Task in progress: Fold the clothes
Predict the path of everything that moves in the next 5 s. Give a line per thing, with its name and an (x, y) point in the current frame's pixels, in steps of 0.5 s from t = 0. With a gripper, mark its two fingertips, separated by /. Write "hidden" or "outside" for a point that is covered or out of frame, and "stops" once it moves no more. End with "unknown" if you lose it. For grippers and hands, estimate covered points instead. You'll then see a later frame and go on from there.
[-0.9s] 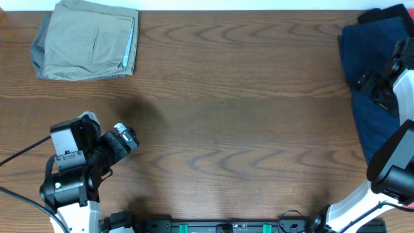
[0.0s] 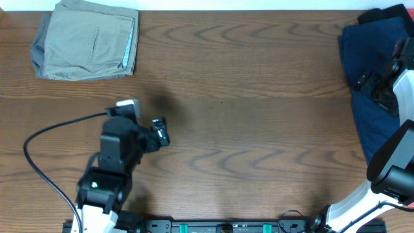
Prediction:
robot's left gripper: (133, 122)/(164, 118) (128, 126)/(161, 123) (106, 137)/(137, 129) (103, 135)/(134, 129) (102, 130)/(135, 127) (107, 131)/(141, 130) (115, 130)/(149, 131) stops
robot's right gripper: (361, 90)/(389, 108) (361, 90)/(389, 108) (361, 90)/(389, 108) (361, 90)/(389, 108) (361, 90)/(389, 108) (361, 90)/(389, 108) (361, 90)/(389, 108) (361, 90)/(389, 108) (360, 90)/(388, 108) (344, 57)/(379, 73) (342, 62)/(388, 73)

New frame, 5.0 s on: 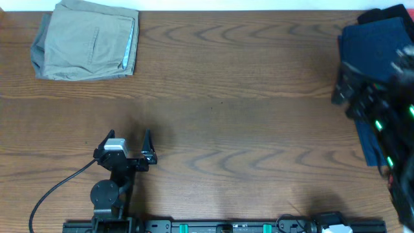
robot's right gripper: (342, 62)/(388, 73) (338, 109)/(379, 117) (312, 126)/(345, 127) (309, 123)/(341, 123) (310, 127)/(343, 131) (310, 128)/(345, 130) (314, 128)/(350, 131) stops

